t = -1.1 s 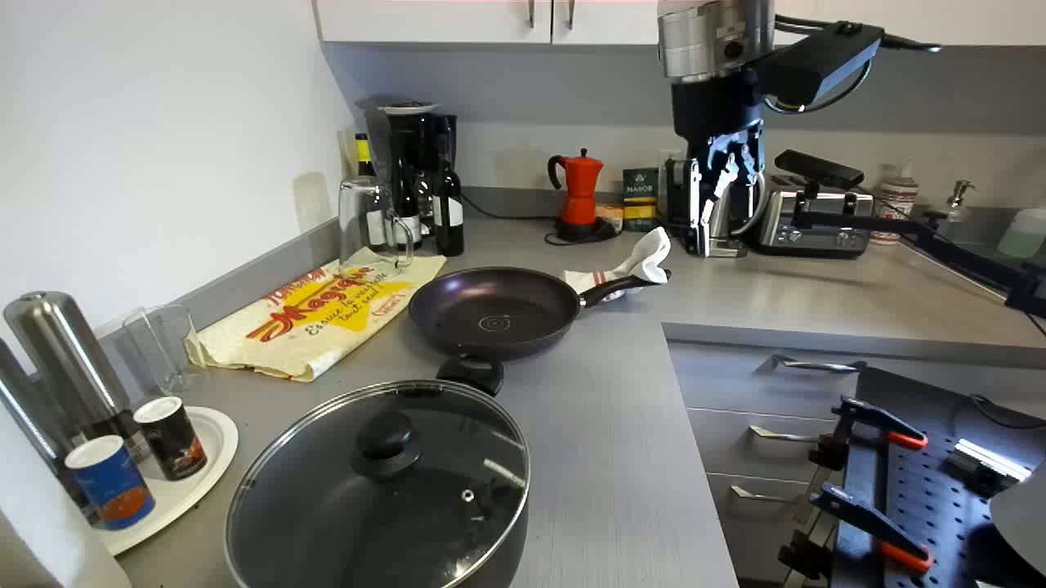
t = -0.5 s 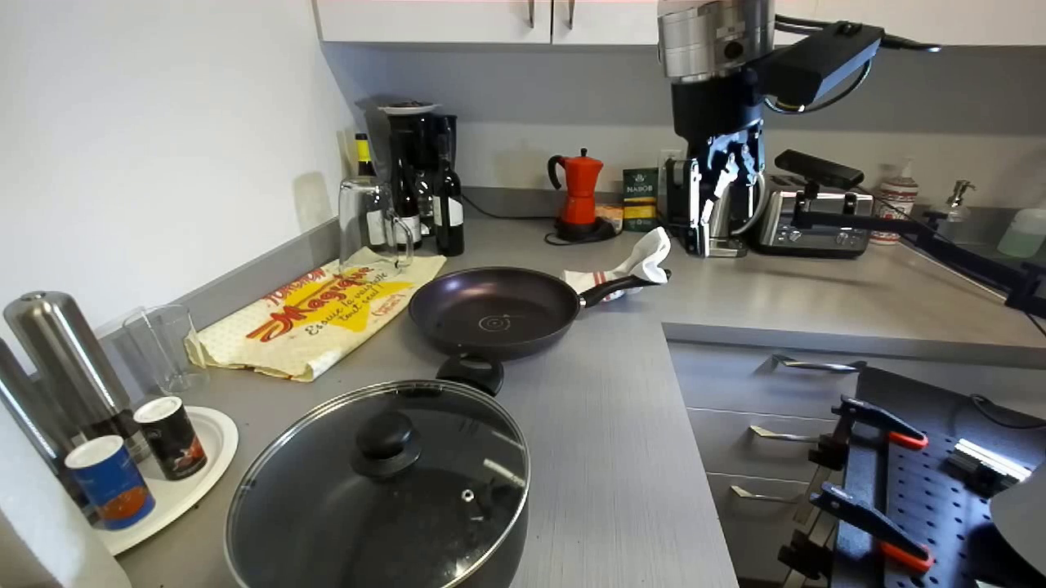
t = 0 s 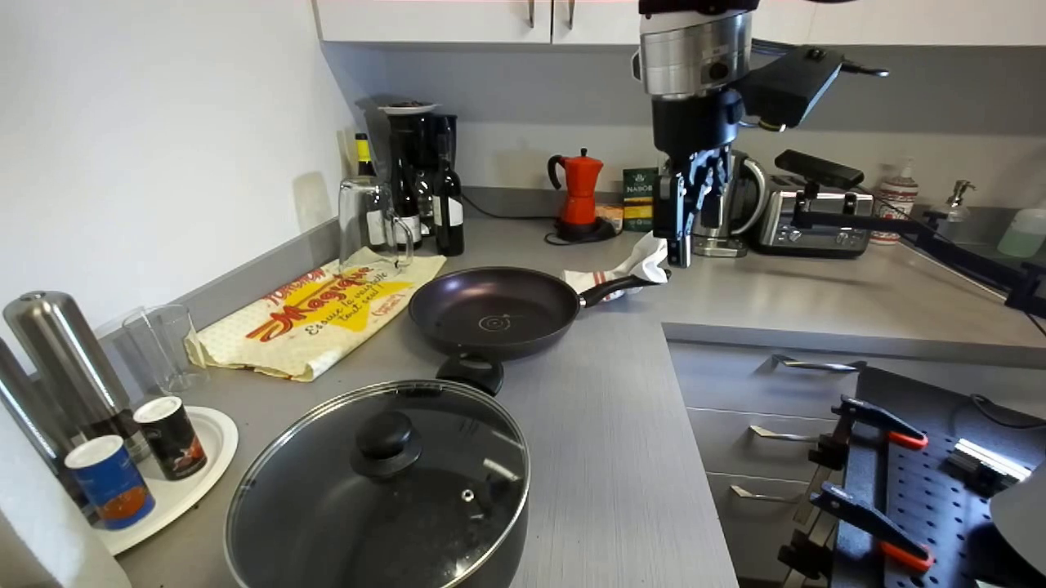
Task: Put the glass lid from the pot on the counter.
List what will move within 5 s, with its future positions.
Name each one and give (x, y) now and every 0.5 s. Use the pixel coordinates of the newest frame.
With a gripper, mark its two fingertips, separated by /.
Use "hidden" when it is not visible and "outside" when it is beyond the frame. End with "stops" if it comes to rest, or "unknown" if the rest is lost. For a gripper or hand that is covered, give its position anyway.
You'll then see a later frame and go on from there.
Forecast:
glass lid with black knob: (378, 490) (378, 490) (378, 490) (378, 490) (378, 490) (378, 489) (378, 489) (378, 488) (378, 479) (399, 424) (464, 386)
gripper: (708, 229)/(678, 266) (633, 247)/(618, 288) (549, 266)/(547, 312) (476, 306)/(482, 357) (418, 353)/(426, 412) (388, 386)/(399, 453) (385, 414)/(396, 469) (384, 423)/(392, 458) (385, 413)/(393, 448) (394, 362)/(402, 393) (469, 320)/(476, 343)

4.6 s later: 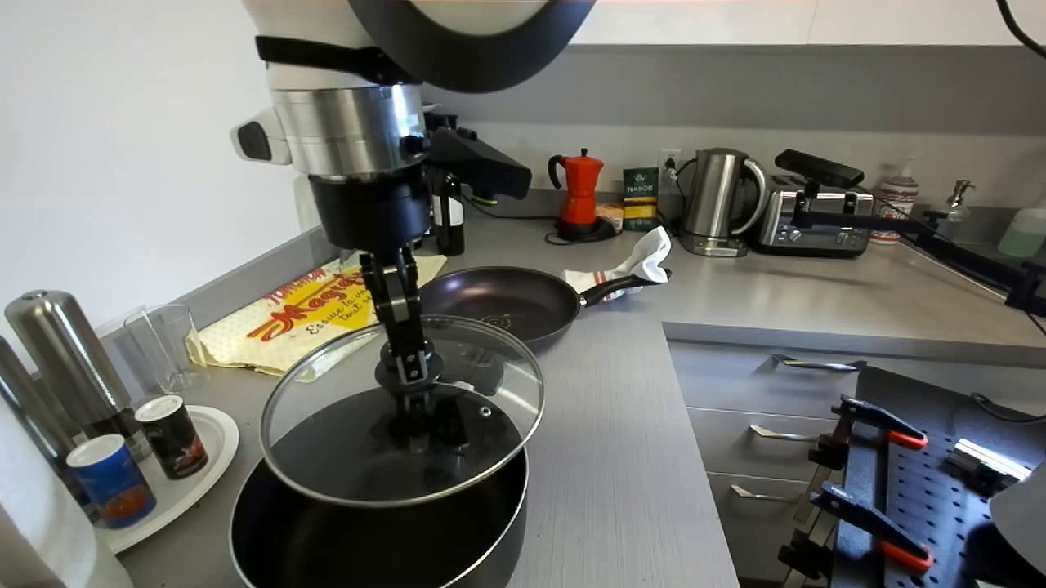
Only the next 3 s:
glass lid with black knob: (404, 412) (479, 380) (554, 348) (606, 354) (642, 384) (629, 407) (606, 424)
gripper: (405, 350)/(413, 380) (485, 317)/(492, 339) (553, 309)/(557, 328) (606, 314)/(610, 331) (637, 344)/(643, 363) (624, 367)/(631, 387) (601, 388)/(608, 408)

